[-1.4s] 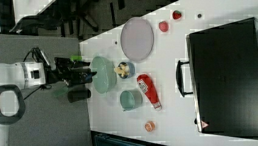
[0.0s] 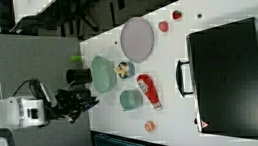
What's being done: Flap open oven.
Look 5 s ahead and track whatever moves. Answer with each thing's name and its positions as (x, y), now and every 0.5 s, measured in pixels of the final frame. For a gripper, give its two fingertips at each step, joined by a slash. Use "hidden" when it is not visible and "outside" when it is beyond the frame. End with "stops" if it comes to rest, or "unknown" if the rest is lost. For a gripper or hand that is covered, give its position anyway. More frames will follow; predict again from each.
blue oven door with black handle: (188, 78) (188, 78) (188, 78) (188, 78) (188, 78) (188, 78) (186, 78) (183, 77) stops
black robot gripper: (98, 101)/(96, 98) (124, 101)/(121, 98) (162, 91)/(158, 89) (180, 85)/(176, 84) (185, 83)/(181, 83) (189, 81)/(187, 82) (184, 81)/(182, 82) (176, 80)/(174, 81) (170, 80)/(168, 81) (169, 79)/(167, 80) (167, 78)/(165, 79)

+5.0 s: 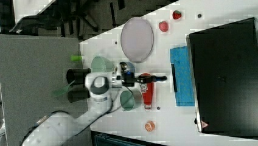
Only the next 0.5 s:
black robot gripper: (166, 78)/(164, 79) (117, 74)/(115, 73)

